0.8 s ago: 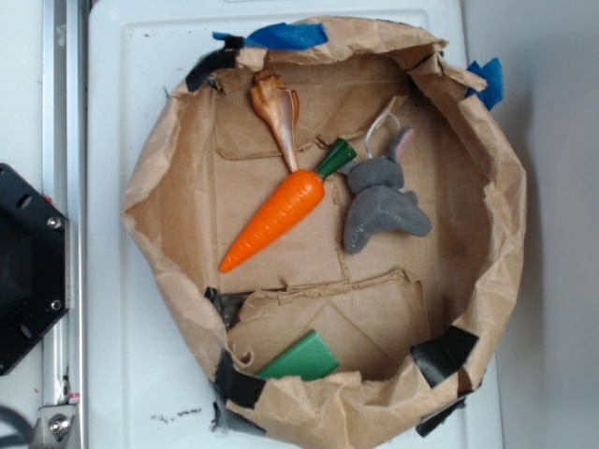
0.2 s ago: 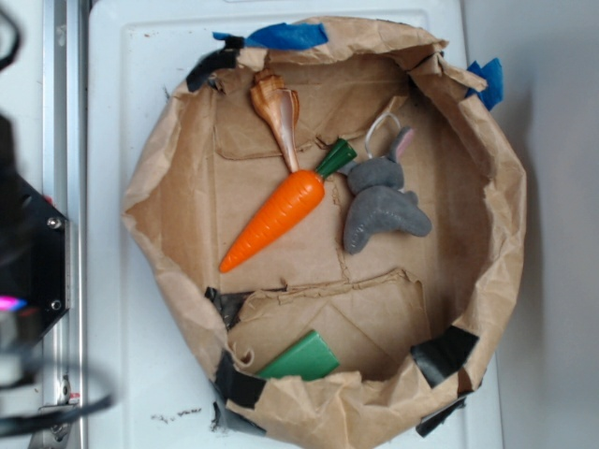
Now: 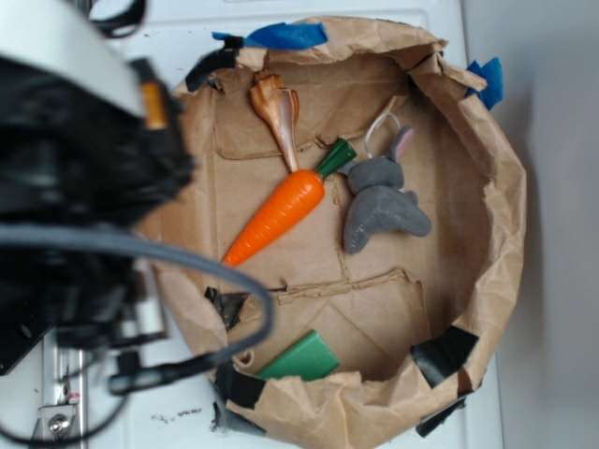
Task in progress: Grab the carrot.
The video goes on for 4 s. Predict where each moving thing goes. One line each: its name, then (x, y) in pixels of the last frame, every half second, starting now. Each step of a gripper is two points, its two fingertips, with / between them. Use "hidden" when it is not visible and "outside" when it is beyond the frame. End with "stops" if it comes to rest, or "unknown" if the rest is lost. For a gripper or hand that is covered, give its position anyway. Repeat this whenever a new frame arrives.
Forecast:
orange toy carrot: (285, 206) (285, 206) (285, 206) (285, 206) (285, 206) (289, 210) (290, 207) (293, 203) (262, 203)
gray plush bunny: (383, 198) (383, 198) (383, 198) (383, 198) (383, 198) (383, 198) (389, 192) (393, 182) (404, 193)
robot's right gripper: (107, 157)/(128, 299) (248, 149)/(301, 254) (278, 158)/(324, 258) (287, 166)/(331, 250) (288, 191)/(338, 258) (274, 187)/(326, 249) (268, 167)/(322, 224) (294, 166)/(334, 208) (271, 166)/(304, 218)

